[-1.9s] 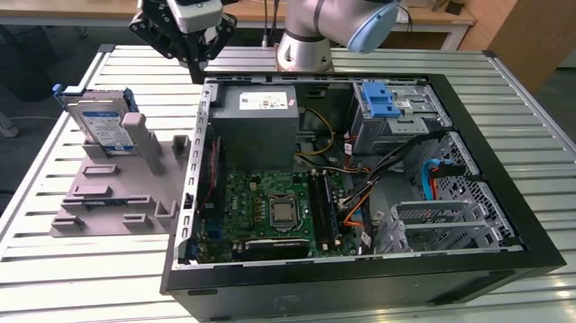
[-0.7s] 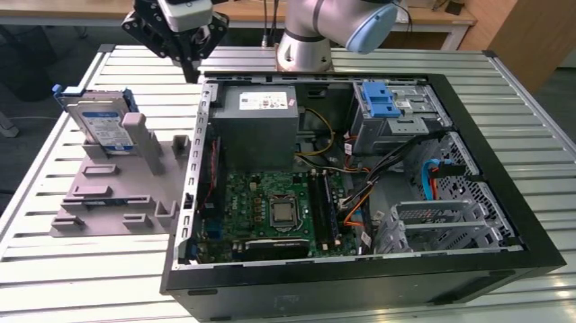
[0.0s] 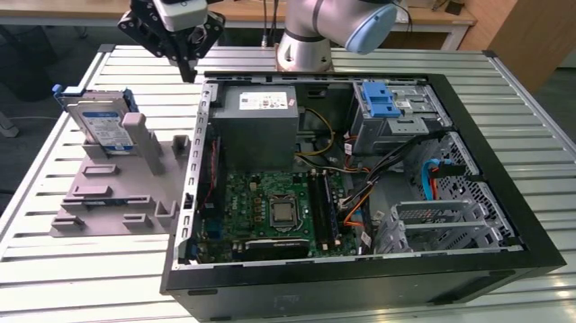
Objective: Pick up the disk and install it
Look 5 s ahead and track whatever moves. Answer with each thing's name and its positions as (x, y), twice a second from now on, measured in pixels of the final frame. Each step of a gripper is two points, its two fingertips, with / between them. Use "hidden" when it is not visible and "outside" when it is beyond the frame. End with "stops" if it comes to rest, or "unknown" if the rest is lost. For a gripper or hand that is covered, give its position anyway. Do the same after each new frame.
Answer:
gripper: (192, 80)/(192, 80) (190, 80)/(190, 80) (188, 80)/(188, 80) (186, 79)/(185, 79) (183, 79)/(183, 79) (181, 79)/(181, 79) (179, 78)/(179, 78) (177, 78)/(176, 78) (175, 78)/(174, 78) stops

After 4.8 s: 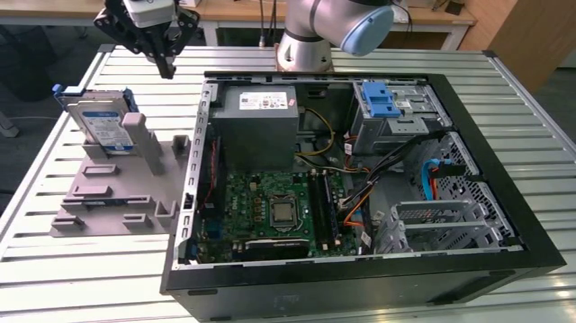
gripper: (171, 77)/(171, 77) (169, 77)/(169, 77) (168, 77)/(167, 77) (166, 75)/(166, 75) (163, 75)/(162, 75) (159, 74)/(158, 74) (156, 74)/(156, 74) (153, 74)/(153, 74) stops

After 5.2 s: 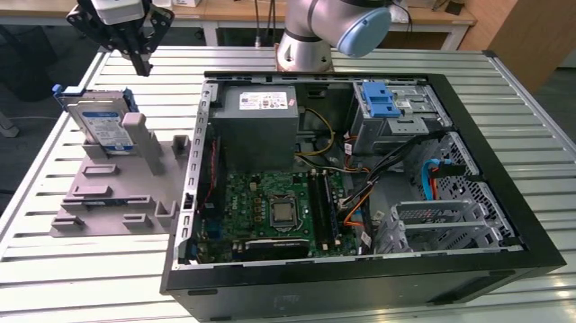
gripper: (148, 74)/(147, 74) (145, 74)/(144, 74) (143, 74)/(143, 74) (142, 75)/(141, 75) (140, 75)/(140, 75) (139, 75)/(138, 75) (137, 75)/(136, 75) (135, 75)/(135, 75) (133, 75)/(132, 75) (130, 75)/(130, 75) (127, 76)/(127, 75)

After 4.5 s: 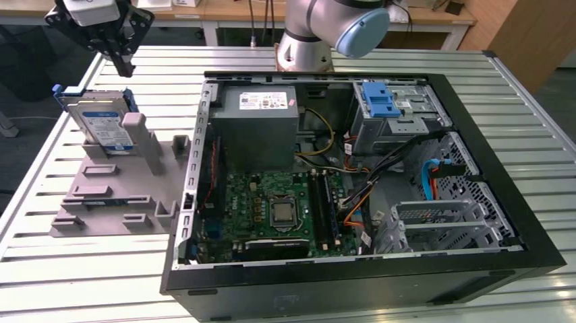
gripper: (130, 75)/(130, 75) (127, 76)/(127, 75) (124, 76)/(123, 75) (120, 76)/(120, 76) (120, 76)/(120, 76) (119, 76)/(118, 76) (117, 75)/(117, 75) (116, 75)/(115, 75) (112, 74)/(112, 74) (105, 74)/(104, 74) (98, 74)/(97, 74)

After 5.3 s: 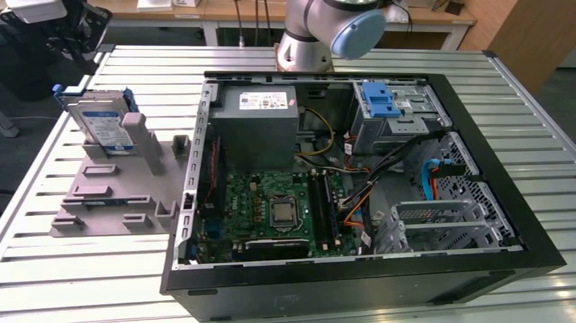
gripper: (94, 73)/(94, 73) (89, 73)/(89, 73) (84, 72)/(84, 72) (78, 72)/(77, 72) (72, 72)/(72, 72) stops

